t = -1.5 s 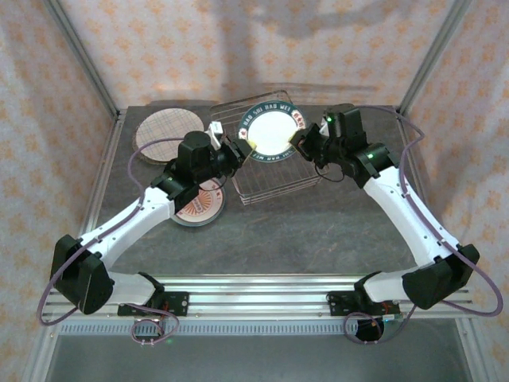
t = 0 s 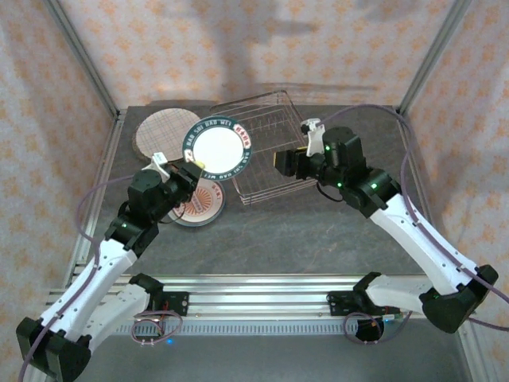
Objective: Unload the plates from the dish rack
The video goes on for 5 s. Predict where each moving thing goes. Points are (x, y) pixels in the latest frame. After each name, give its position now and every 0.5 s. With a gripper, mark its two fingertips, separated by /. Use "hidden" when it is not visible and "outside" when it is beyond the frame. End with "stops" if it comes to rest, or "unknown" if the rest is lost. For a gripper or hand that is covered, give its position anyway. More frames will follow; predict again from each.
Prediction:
white plate with green lettered rim: (217, 148) (203, 166) (190, 184) (191, 197) (193, 199) (194, 200) stops
robot's left gripper: (201, 165)/(201, 165) (183, 186)/(183, 185) (179, 201)/(179, 200) (179, 211)/(180, 210) (182, 211)/(182, 210) (184, 212)/(184, 212) (185, 213)/(185, 212) (185, 213)/(185, 212) (185, 215)/(186, 211) (185, 217)/(188, 209) (186, 220)/(191, 209)
robot's right gripper: (276, 155)/(291, 152) (267, 167)/(281, 159) (263, 178)/(275, 168) (259, 182)/(270, 171) (258, 183)/(269, 172) (257, 183)/(268, 172) (256, 184)/(267, 173) (254, 185)/(265, 174) stops

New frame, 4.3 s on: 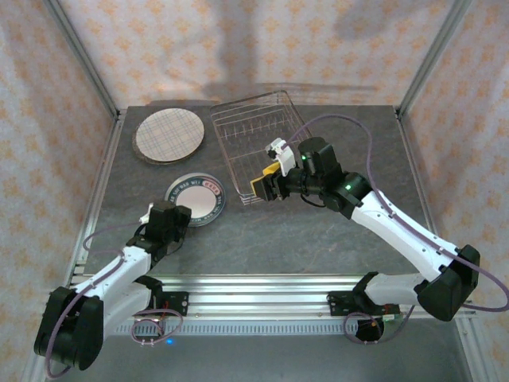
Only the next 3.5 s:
robot's left gripper: (185, 218)/(187, 211) (186, 219)/(189, 211) (185, 222)/(191, 209) (178, 220)/(193, 197) (139, 192)/(157, 168) (115, 206)/(142, 192) (132, 185)/(159, 176) (150, 179)/(177, 175)
robot's right gripper: (252, 184)/(264, 173) (252, 183)/(263, 173) (251, 182)/(263, 172) (254, 168)/(268, 159) (350, 137)/(379, 154) (349, 176)/(376, 184) (344, 179)/(371, 185) (345, 176)/(371, 183)

